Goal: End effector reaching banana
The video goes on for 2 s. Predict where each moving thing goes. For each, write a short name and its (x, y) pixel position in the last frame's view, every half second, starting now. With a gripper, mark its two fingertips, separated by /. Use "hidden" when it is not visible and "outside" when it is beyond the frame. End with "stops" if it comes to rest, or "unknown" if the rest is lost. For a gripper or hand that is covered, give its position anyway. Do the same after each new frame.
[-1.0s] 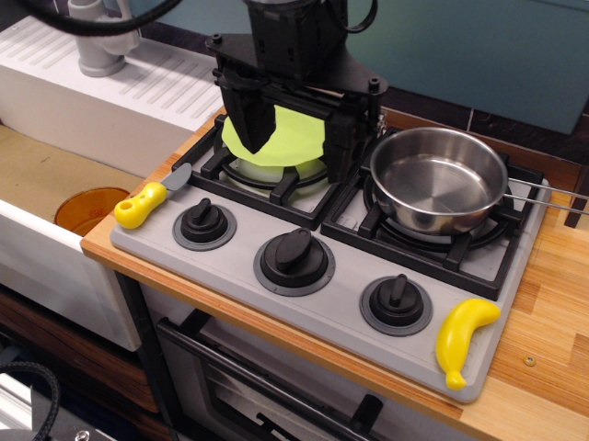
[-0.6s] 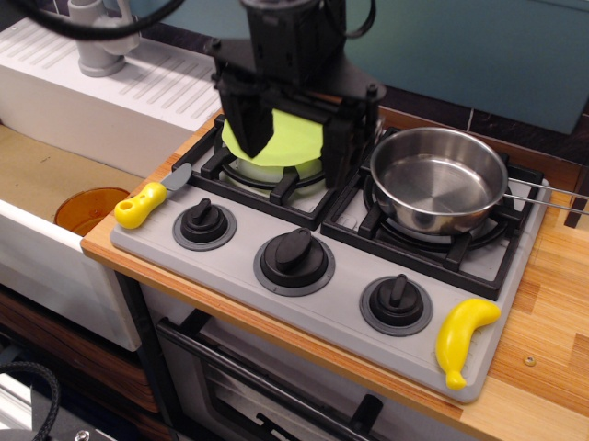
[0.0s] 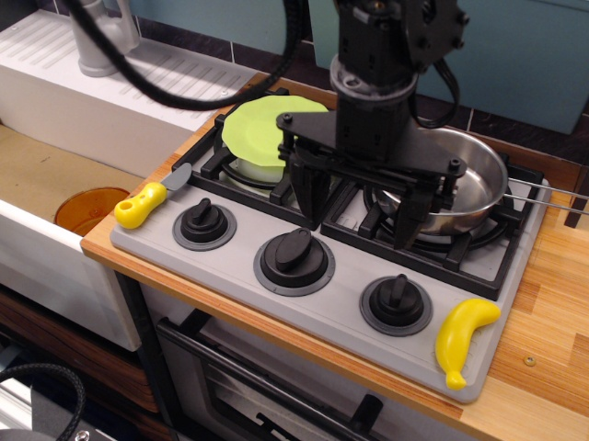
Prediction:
black robot gripper: (314, 219)/(400, 249) (365, 251)/(458, 281) (411, 275)/(505, 304) (440, 304)/(528, 332) (433, 329)/(519, 357)

